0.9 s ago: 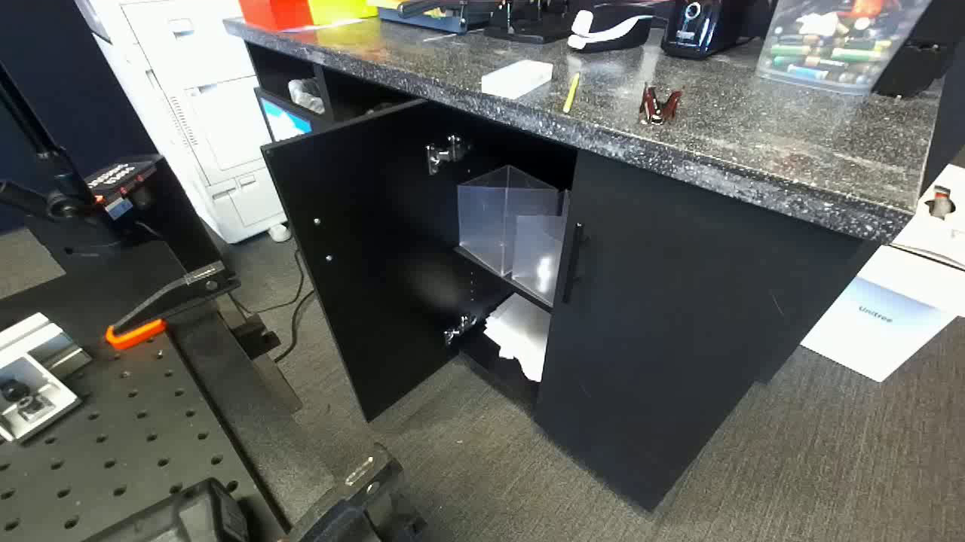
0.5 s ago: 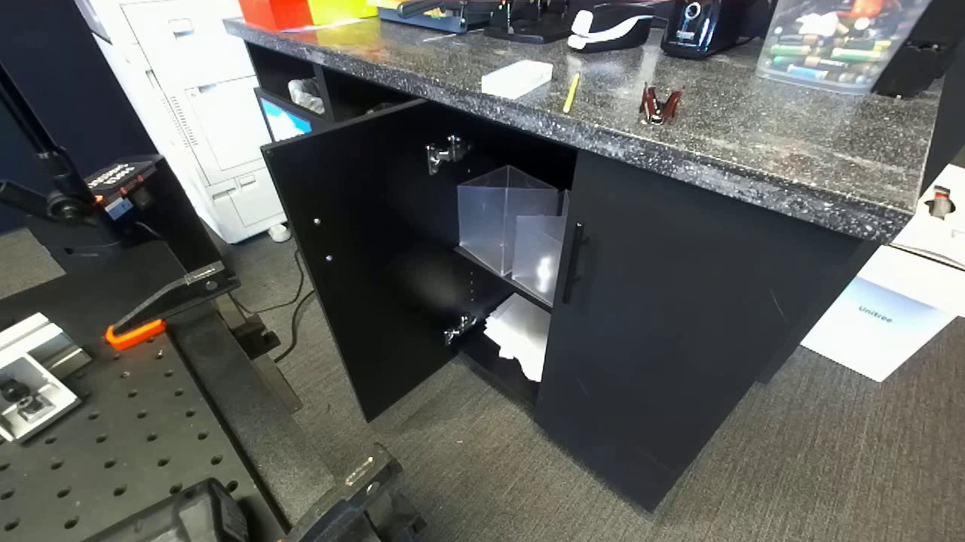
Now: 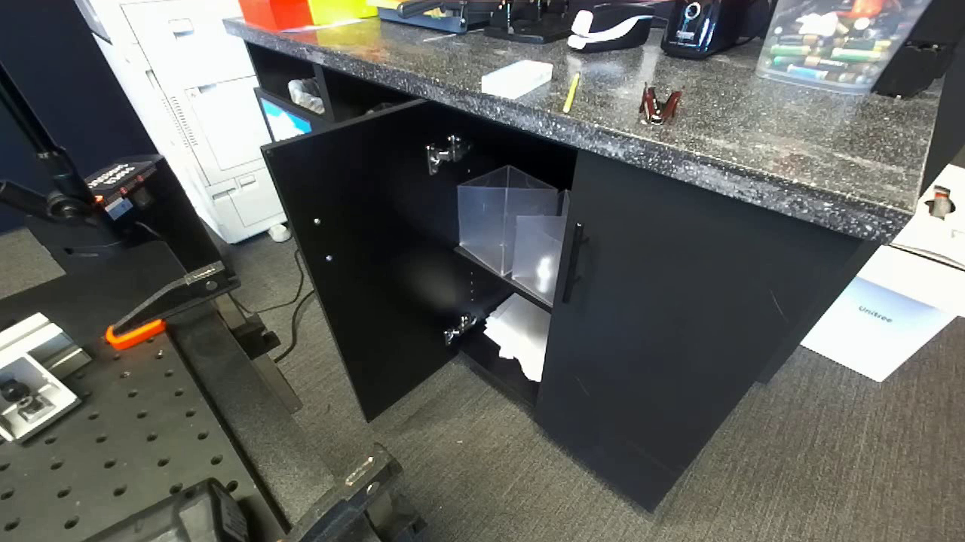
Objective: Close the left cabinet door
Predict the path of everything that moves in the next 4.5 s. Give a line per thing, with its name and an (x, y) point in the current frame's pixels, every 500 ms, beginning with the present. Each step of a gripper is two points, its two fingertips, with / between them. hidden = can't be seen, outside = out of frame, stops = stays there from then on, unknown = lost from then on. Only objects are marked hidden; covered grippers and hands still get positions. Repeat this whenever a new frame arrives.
black cabinet door: (374, 253) (374, 253) (374, 253) (374, 253) (374, 253) (374, 253) (379, 255) (396, 261) (442, 269) (481, 271)
black robot gripper: outside outside (294, 75)/(220, 18) (325, 79)/(273, 28) (315, 93)/(271, 46) (298, 123)/(259, 82) (304, 152)/(271, 125) (330, 183)/(299, 168) (409, 217)/(364, 205) (484, 239)/(427, 224)

